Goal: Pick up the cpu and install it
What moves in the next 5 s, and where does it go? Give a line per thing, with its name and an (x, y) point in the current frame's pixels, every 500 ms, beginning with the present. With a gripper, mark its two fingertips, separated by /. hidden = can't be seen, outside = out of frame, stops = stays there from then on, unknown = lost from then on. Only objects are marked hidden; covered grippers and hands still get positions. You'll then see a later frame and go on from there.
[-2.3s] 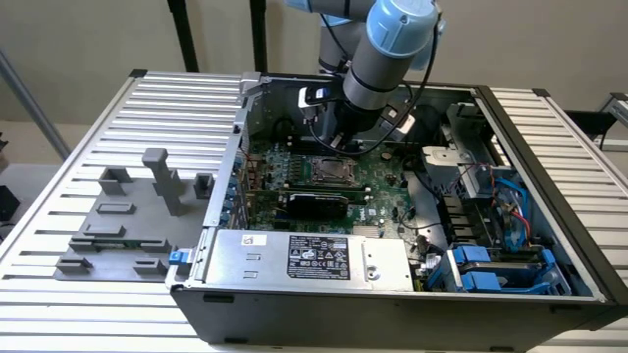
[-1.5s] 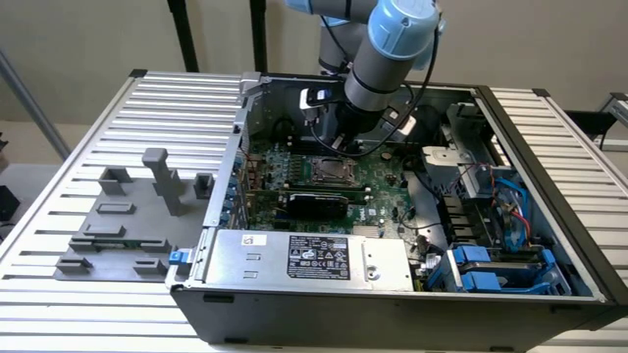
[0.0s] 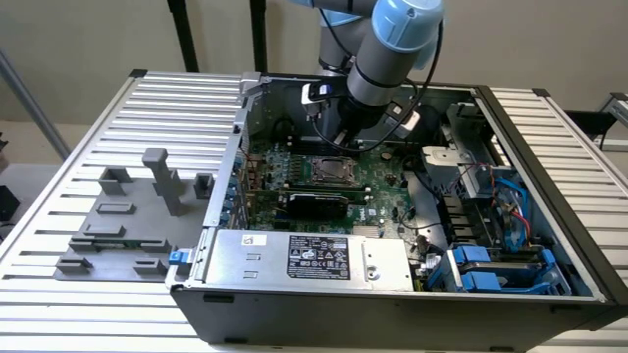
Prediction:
gripper: (338, 152)/(338, 152) (338, 152)/(339, 152) (338, 152)/(339, 152) (338, 152)/(339, 152) (339, 152)/(339, 152) (340, 156)/(340, 155) (341, 154)/(341, 154) (340, 154)/(340, 154) (332, 157)/(333, 157) (324, 161)/(325, 161) (319, 164)/(319, 164)

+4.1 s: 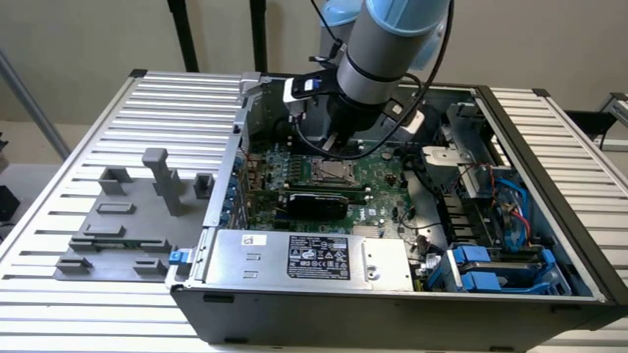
gripper: (331, 158)/(331, 157) (323, 162)/(323, 161) (319, 164)/(319, 164) (316, 166)/(316, 166) (314, 169)/(315, 169) (313, 171)/(313, 171) (311, 172)/(311, 172) (309, 175)/(309, 174) stops

